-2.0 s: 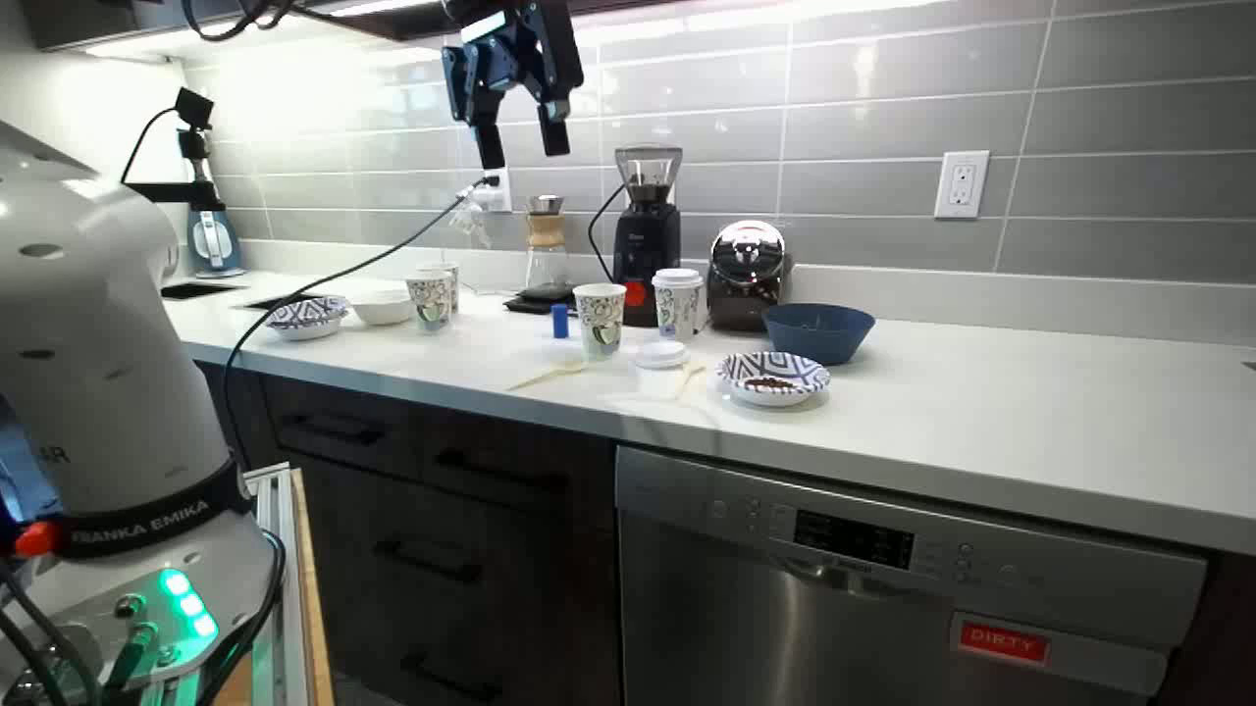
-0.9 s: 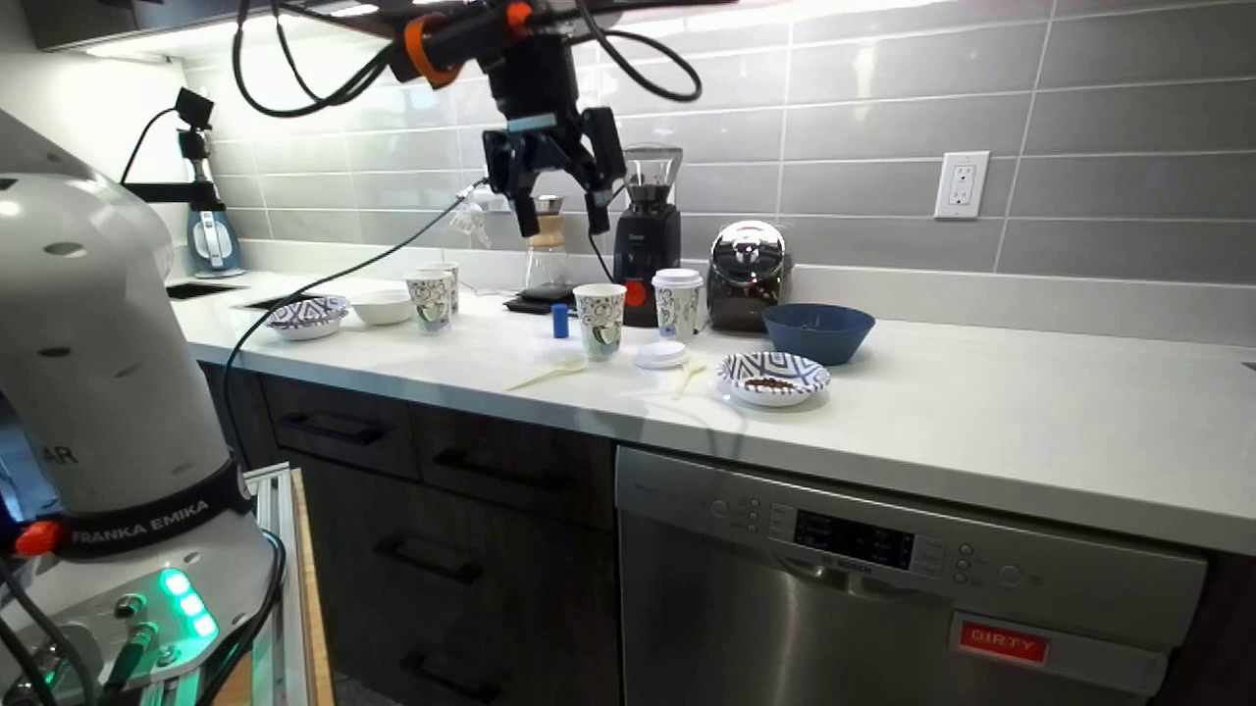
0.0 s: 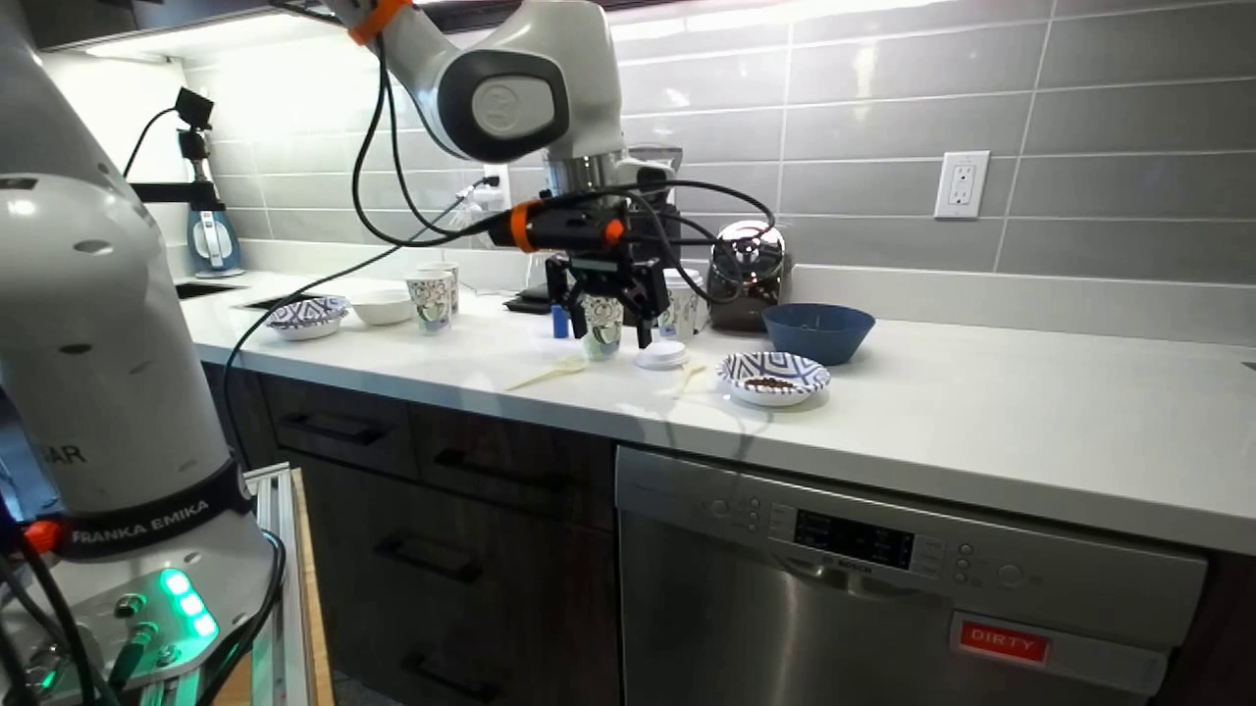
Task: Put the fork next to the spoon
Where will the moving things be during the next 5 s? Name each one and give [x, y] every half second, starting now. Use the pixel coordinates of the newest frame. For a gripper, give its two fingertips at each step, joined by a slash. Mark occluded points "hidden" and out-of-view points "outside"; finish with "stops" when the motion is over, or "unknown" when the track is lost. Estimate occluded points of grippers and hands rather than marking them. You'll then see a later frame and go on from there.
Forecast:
pale yellow plastic fork: [687, 378] [687, 378] [687, 378] [687, 378] [687, 378] [688, 377] [695, 371] [688, 345] [656, 282] [579, 232] [528, 230]
gripper: [644, 344]/[585, 336] [667, 361]/[628, 355] [683, 366]/[654, 363] [682, 368]/[659, 368] [693, 371]/[670, 373] [691, 377]/[682, 378] [702, 374]/[694, 375] [707, 350]/[699, 351] [682, 292]/[674, 292] [569, 222]/[561, 221] [523, 234]/[516, 232]

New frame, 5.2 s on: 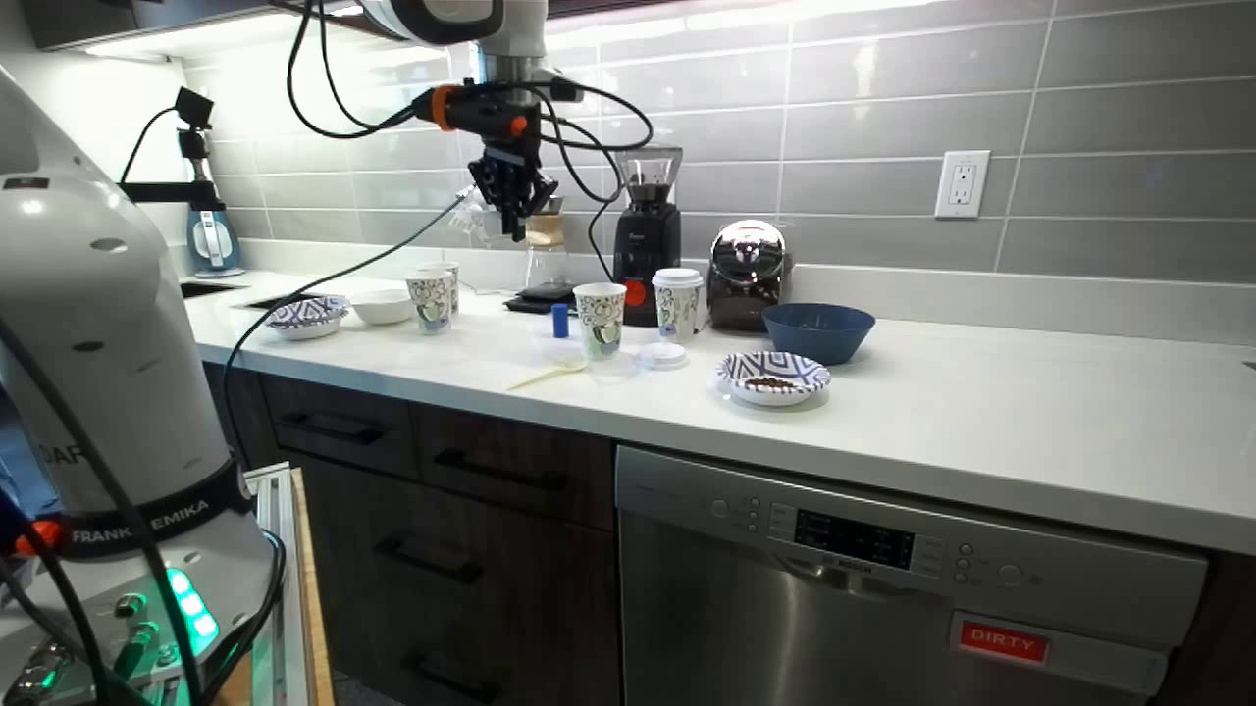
pale yellow plastic fork: [516, 237] [512, 250] [498, 303] [518, 326] [527, 352] [532, 363] stops
gripper: [519, 240]/[512, 238] [516, 251]/[509, 248] [500, 305]/[495, 303] [523, 325]/[518, 324] [529, 355]/[524, 353] [533, 360]/[521, 357] [505, 334]/[469, 329] [533, 290]/[477, 287] [560, 153]/[495, 160] [574, 59]/[518, 79] [575, 56]/[520, 77]

